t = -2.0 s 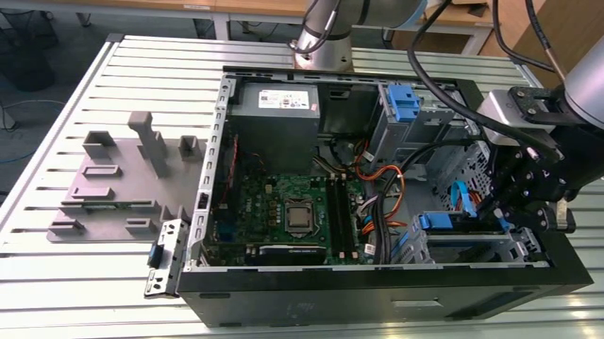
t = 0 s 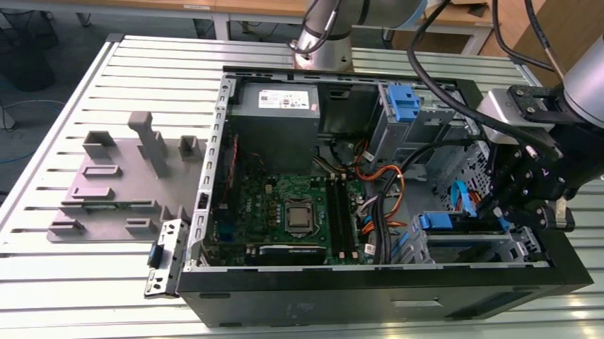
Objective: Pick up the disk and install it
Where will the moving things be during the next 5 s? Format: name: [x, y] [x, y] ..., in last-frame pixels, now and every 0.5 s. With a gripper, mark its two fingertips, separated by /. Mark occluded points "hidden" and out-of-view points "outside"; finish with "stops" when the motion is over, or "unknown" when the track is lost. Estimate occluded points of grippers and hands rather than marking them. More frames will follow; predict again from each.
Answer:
black robot gripper: [476, 209]/[479, 217] [475, 210]/[479, 217] [475, 210]/[479, 218] [475, 211]/[479, 218] [474, 211]/[478, 219] [474, 212]/[478, 219] [474, 212]/[478, 219] [474, 212]/[478, 220] [477, 210]/[481, 219] [484, 201]/[488, 211] [487, 197]/[492, 207]

